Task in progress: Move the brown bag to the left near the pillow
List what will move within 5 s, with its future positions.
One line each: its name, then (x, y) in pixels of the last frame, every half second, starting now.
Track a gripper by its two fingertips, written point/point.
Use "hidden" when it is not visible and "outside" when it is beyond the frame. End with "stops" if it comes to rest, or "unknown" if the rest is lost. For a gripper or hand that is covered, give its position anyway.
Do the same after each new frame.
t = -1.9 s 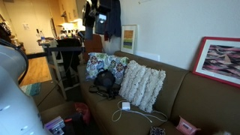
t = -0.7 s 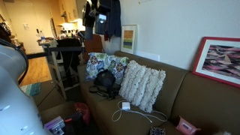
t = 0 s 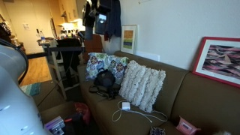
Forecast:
gripper: (102, 33)/(90, 39) (102, 33)/(90, 39) (102, 33)/(90, 39) (102, 33)/(90, 39) (102, 33)/(90, 39) (103, 32)/(92, 38) (127, 32)/(112, 38) (161, 58)/(141, 60) (183, 98)/(161, 93) outside/(167, 132) outside

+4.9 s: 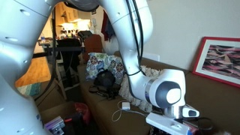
gripper: outside outside (181, 133)/(162, 129) outside/(164, 131) outside outside outside outside outside outside outside

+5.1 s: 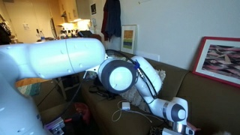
brown woven bag with round lid: hidden hidden hidden hidden (172, 132) (159, 130) (152, 126) (155, 124) (158, 125) (158, 124) (155, 118)
gripper: outside outside outside outside (165, 131)/(163, 131) (151, 130)/(148, 130) (144, 127)/(141, 129) (149, 126)/(147, 128) (152, 128)/(150, 130) (153, 127)/(151, 130) (149, 122)/(147, 125)

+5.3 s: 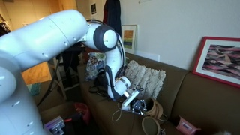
brown woven bag with round lid: (152, 115) (154, 110) (154, 112) (153, 118) (153, 120) stops
gripper: (147, 114)/(146, 115) (149, 107)/(148, 109) (150, 107)/(147, 110) (153, 105)/(146, 111) (156, 102)/(147, 109) (157, 97)/(148, 104) (158, 101)/(146, 108) (159, 106)/(145, 112) (161, 110)/(146, 115) stops

